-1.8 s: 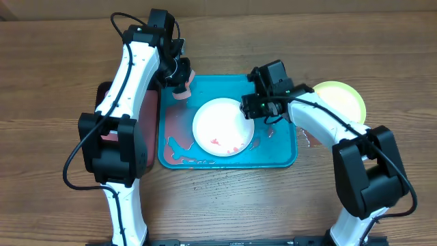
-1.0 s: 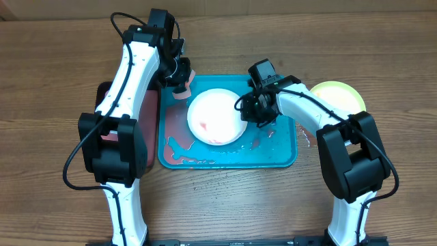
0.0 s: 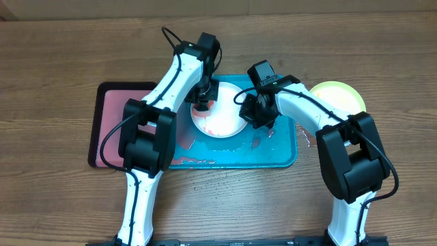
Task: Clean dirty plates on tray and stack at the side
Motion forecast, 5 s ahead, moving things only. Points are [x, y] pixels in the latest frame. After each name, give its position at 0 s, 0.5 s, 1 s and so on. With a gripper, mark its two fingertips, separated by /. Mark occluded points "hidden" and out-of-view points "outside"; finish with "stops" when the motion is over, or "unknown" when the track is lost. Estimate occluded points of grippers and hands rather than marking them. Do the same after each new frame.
white plate: [220, 109] [220, 109] [216, 108] [216, 107] [208, 118] [200, 123] [205, 118] [207, 115] [207, 114] [207, 113] [214, 110]
pink and green sponge: [203, 105] [225, 119] [200, 115] [208, 103] [224, 113] [190, 112] [211, 115] [214, 109] [211, 110] [209, 110] [203, 104]
robot's left gripper: [204, 104]/[204, 104] [229, 119]/[229, 119] [190, 109]/[190, 109] [211, 104]/[211, 104] [225, 113]/[225, 113] [177, 115]/[178, 115] [219, 117]/[220, 117] [194, 108]/[194, 108] [185, 118]/[185, 118] [209, 122]/[209, 122] [196, 69]/[196, 69]
robot's right gripper: [249, 121]/[249, 121] [249, 121]/[249, 121] [244, 121]/[244, 121] [240, 125]/[240, 125] [234, 130]/[234, 130] [227, 131]/[227, 131] [233, 125]/[233, 125] [234, 123]/[234, 123] [232, 125]/[232, 125] [233, 125]/[233, 125] [238, 126]/[238, 126]

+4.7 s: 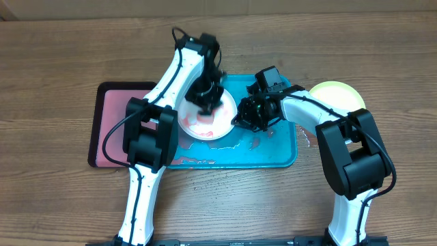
white plate: [208, 113] [219, 109] [230, 104] [239, 101] [238, 99] [234, 104] [254, 104] [313, 95] [337, 104] [335, 109] [335, 109]
pink and green sponge: [208, 111] [201, 99] [194, 88] [188, 79] [188, 80] [188, 80] [167, 74] [134, 74] [115, 79] [114, 103] [124, 121]
robot's left gripper: [208, 111]/[209, 111] [186, 70]/[186, 70] [187, 77]/[188, 77] [188, 78]/[188, 78] [188, 78]/[188, 78] [188, 78]/[188, 78] [172, 76]/[172, 76] [128, 74]/[128, 74] [113, 75]/[113, 75] [102, 107]/[103, 107] [124, 116]/[124, 116]
robot's right gripper: [234, 124]/[234, 124] [248, 125]/[248, 125] [270, 112]/[270, 112] [270, 108]/[270, 108] [266, 106]/[266, 106] [263, 112]/[263, 112] [270, 121]/[270, 121] [354, 106]/[354, 106] [353, 126]/[360, 134] [342, 102]/[363, 123] [319, 93]/[345, 110]

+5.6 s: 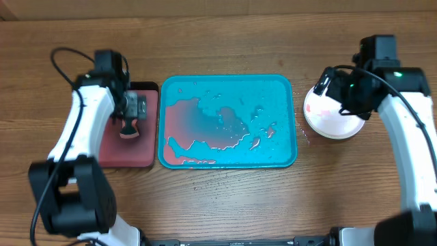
robot's left gripper: [104, 111]/[138, 111] [77, 68]/[119, 64] [78, 68]/[120, 64] [78, 68]/[120, 64] [78, 68]/[120, 65] [78, 68]/[120, 65] [78, 68]/[120, 65] [78, 68]/[120, 65] [45, 74]/[99, 67] [3, 168]/[70, 151] [64, 143]/[114, 134]
robot's right gripper: [317, 87]/[349, 104] [363, 92]/[408, 104] [370, 116]/[417, 128] [366, 106]/[410, 115] [332, 127]/[368, 129] [320, 136]/[353, 137] stops

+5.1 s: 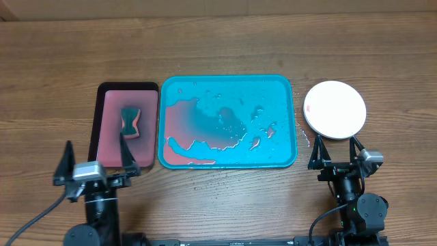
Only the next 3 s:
robot's left gripper: [71, 143]/[119, 135] [96, 142]/[136, 137] [109, 147]/[147, 144] stops

